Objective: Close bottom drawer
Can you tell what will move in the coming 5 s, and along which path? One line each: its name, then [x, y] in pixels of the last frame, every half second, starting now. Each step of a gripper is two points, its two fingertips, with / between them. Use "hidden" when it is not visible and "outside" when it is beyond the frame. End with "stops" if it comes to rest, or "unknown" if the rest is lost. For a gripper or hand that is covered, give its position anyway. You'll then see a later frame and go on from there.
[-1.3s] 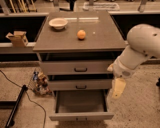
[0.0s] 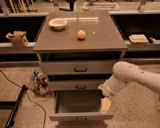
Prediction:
robot gripper with yellow fingers: [98, 88]/[102, 113] [93, 96]/[96, 121] [91, 100]/[94, 124] [90, 103]/[93, 126] [89, 109]/[93, 127] [89, 118]/[94, 127] [90, 124]/[93, 127] [91, 126]/[92, 127] [94, 125]/[95, 126] [97, 124]/[98, 125] [97, 123]/[98, 124]

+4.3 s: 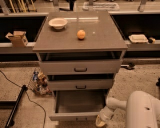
grey drawer with black handle: [81, 104] [81, 104] [81, 104] [81, 104] [81, 103] [81, 101] [81, 99] [81, 98] [81, 96] [81, 95] [81, 94]
robot gripper with yellow fingers: [96, 124]/[98, 126] [97, 123]/[98, 125] [98, 122]/[99, 124] [98, 122]/[99, 124] [96, 118]/[103, 127] [96, 112]/[105, 127] [96, 111]/[102, 127] [97, 111]/[100, 118] [99, 111]/[100, 112] [99, 108]/[100, 110] [99, 107]/[100, 109]

